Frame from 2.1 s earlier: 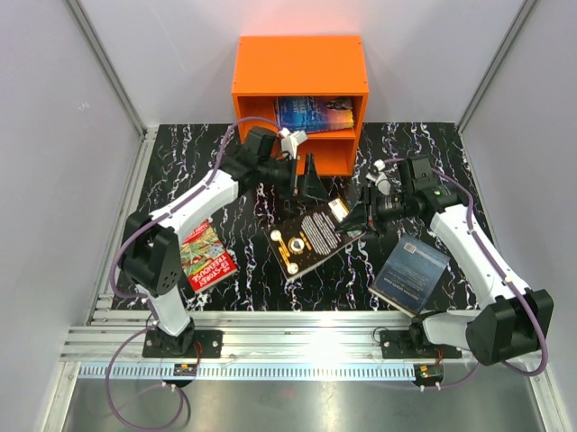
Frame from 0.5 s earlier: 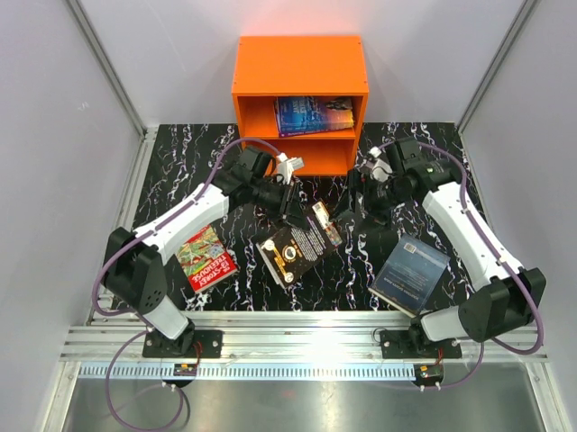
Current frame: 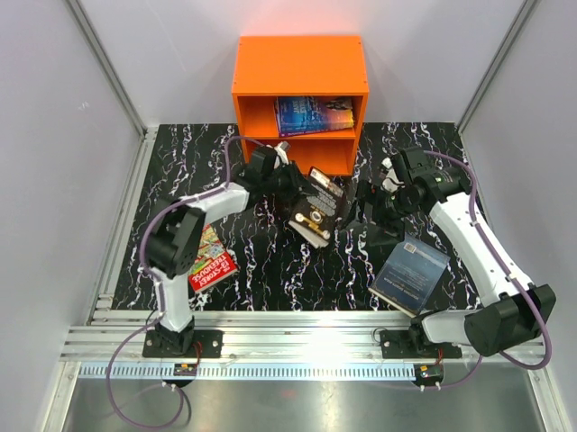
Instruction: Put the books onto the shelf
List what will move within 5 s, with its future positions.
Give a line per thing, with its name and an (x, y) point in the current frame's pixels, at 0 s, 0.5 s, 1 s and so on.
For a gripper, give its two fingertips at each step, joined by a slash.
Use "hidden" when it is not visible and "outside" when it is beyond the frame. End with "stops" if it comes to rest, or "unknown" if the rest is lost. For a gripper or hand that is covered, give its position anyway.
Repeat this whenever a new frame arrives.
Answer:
black paperback book: (317, 206) (327, 177) (331, 169) (326, 180) (326, 179) (325, 174) (325, 168) (326, 163) (326, 159) stops
robot's left gripper: (315, 195)/(318, 193) (317, 169)/(318, 166) (320, 166)/(325, 145) (275, 191)/(295, 172) (324, 210)/(325, 210) (339, 222)/(339, 222) (320, 205)/(320, 205) (316, 195)/(316, 195) (316, 191)/(316, 191) (300, 186)/(315, 180) (307, 195)/(333, 187)
robot's right gripper: (342, 230)/(370, 242) (347, 242)/(376, 255) (346, 246)/(375, 260) (341, 246)/(368, 260) (340, 245)/(364, 258) (345, 249)/(370, 261) (346, 250)/(372, 261) (346, 250)/(371, 261) (345, 250)/(369, 261) (344, 256)/(368, 267) (345, 259)/(369, 270)

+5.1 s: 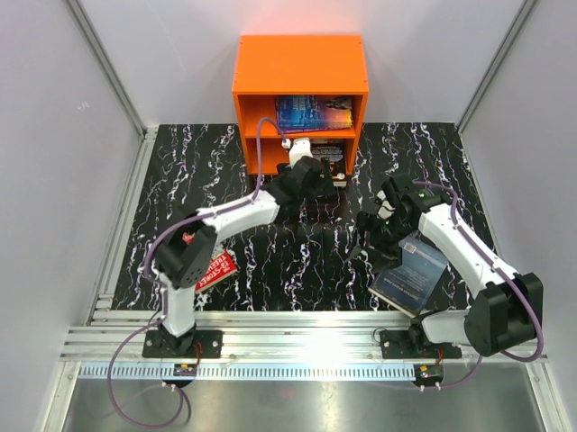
black paperback book: (326, 158) (326, 158) (326, 158) (326, 153) (324, 146) stops
red Treehouse book: (203, 256) (203, 256) (203, 256) (203, 256) (203, 256) (203, 256) (203, 256) (203, 255) (204, 248) (205, 240) (205, 239)
robot's left gripper: (300, 186)/(329, 182) (317, 195)/(317, 195) (335, 195)/(335, 195) (330, 186)/(330, 186) (330, 181)/(330, 181) (343, 145)/(354, 146) (257, 179)/(287, 170) (173, 274)/(193, 247) (175, 285)/(192, 260) (185, 257)/(198, 241) (200, 245)/(216, 230)
robot's right gripper: (347, 259)/(371, 270) (345, 256)/(370, 267) (347, 260)/(372, 271) (347, 260)/(372, 271) (346, 259)/(371, 270) (345, 259)/(370, 269) (334, 247)/(359, 260) (257, 224)/(279, 235) (235, 224)/(256, 235) (235, 230)/(255, 242) (235, 230)/(254, 242)

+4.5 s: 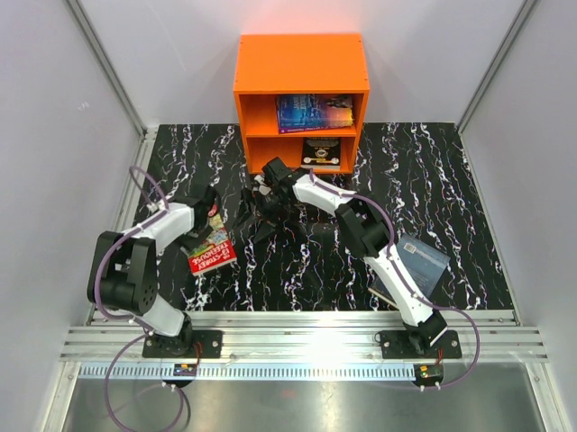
red Treehouse book: (205, 239) (205, 239) (204, 232) (234, 210) (257, 204) (284, 198) (296, 200) (306, 202) (306, 209) (309, 213) (312, 214)
robot's left gripper: (188, 253)/(200, 240) (198, 246)/(216, 230) (187, 248)/(200, 231) (214, 224)/(233, 211) (241, 212)/(264, 201) (266, 195)/(279, 186) (268, 196)/(286, 186) (286, 204)/(304, 196) (293, 208)/(300, 204) (305, 212)/(306, 211) (304, 199)/(305, 198)
robot's right gripper: (235, 230)/(255, 242) (236, 231)/(255, 243) (256, 246)/(277, 257) (273, 251)/(294, 263) (284, 247)/(304, 260) (292, 248)/(313, 261) (326, 188)/(344, 204) (310, 182)/(325, 201) (310, 196)/(323, 211) (307, 222)/(324, 236) (317, 226)/(331, 237)

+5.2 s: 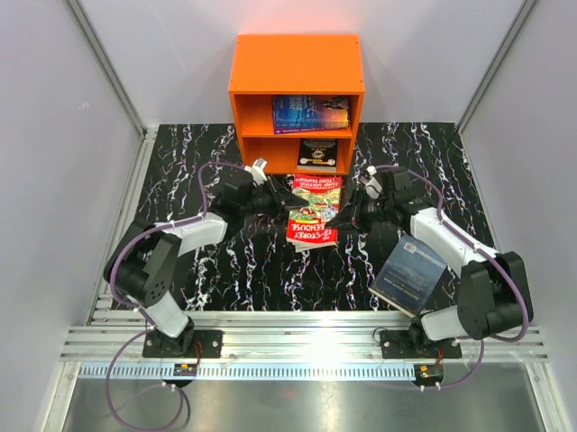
red Treehouse book: (314, 212) (334, 202) (341, 200) (343, 202) hidden hidden hidden (310, 185) (314, 172) (318, 160) (319, 153)
robot's left gripper: (307, 205)/(308, 204) (298, 204)/(328, 195) (310, 234)/(347, 254) (322, 230)/(355, 250) (333, 237)/(337, 240) (285, 217)/(289, 217) (293, 223)/(295, 221) (327, 181)/(327, 179) (323, 149)/(323, 146) (329, 162)/(333, 139) (327, 178)/(333, 152)
robot's right gripper: (327, 227)/(329, 229) (341, 220)/(344, 222) (350, 209)/(353, 211) (353, 219)/(356, 221) (350, 224)/(353, 227) (362, 186)/(386, 205) (373, 192)/(400, 210) (375, 193)/(404, 209) (368, 191)/(398, 208) (371, 192)/(401, 210) (371, 200)/(400, 218)

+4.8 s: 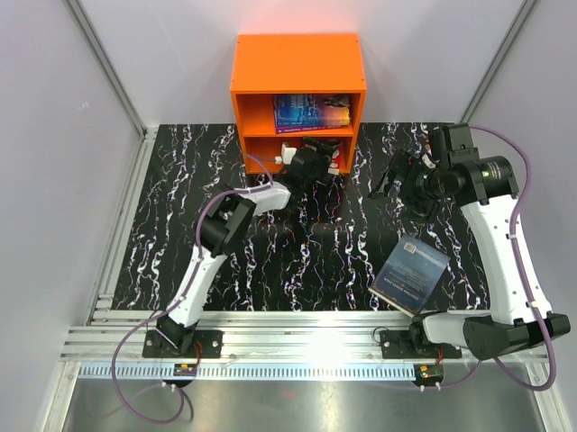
dark blue paperback book: (409, 274) (409, 274) (409, 274) (409, 274) (409, 274) (409, 274) (409, 274) (409, 274) (409, 274) (408, 273) (396, 263)
robot's left gripper: (333, 167)/(338, 143) (321, 169)/(328, 142) (304, 187)/(305, 185) (304, 188)/(304, 188) (305, 184)/(305, 184) (317, 172)/(317, 172) (320, 164)/(320, 164) (322, 188)/(333, 177) (369, 253)/(387, 253) (366, 272)/(384, 274) (354, 249)/(373, 249)
robot's right gripper: (371, 197)/(400, 215) (370, 204)/(399, 222) (371, 206)/(400, 223) (370, 211)/(400, 228) (371, 210)/(401, 228) (370, 211)/(400, 228) (372, 211)/(402, 227) (383, 229)/(412, 248) (398, 264)/(422, 290) (427, 270)/(442, 298) (405, 254)/(414, 283)

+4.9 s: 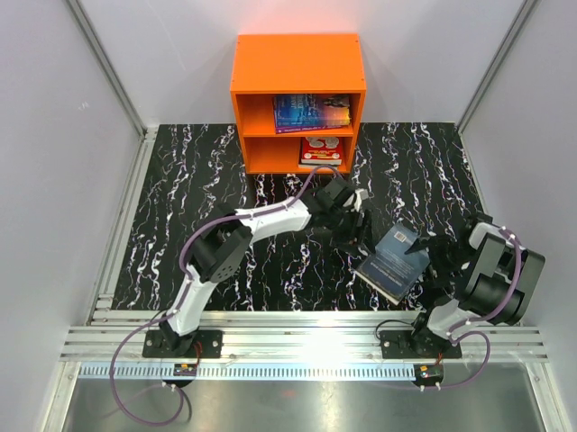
dark blue paperback book: (397, 263) (393, 263) (398, 270) (399, 258) (393, 237) (387, 241) (384, 241) (345, 221) (320, 184) (329, 175) (298, 164)
robot's left gripper: (356, 253)/(374, 253) (370, 248)/(387, 247) (374, 261)/(386, 258) (366, 272)/(378, 262) (351, 258)/(360, 242) (358, 239)/(373, 233) (373, 236)/(374, 234) (329, 215)/(331, 214) (312, 179)/(314, 177) (320, 169)/(320, 167) (288, 162)/(288, 160)
robot's right gripper: (407, 254)/(416, 283) (392, 258)/(400, 288) (400, 272)/(403, 279) (403, 247)/(405, 252) (398, 234)/(400, 239) (390, 234)/(392, 240) (387, 236)/(391, 252) (394, 216)/(409, 245) (390, 237)/(406, 266) (388, 243)/(405, 272) (386, 245)/(403, 274)

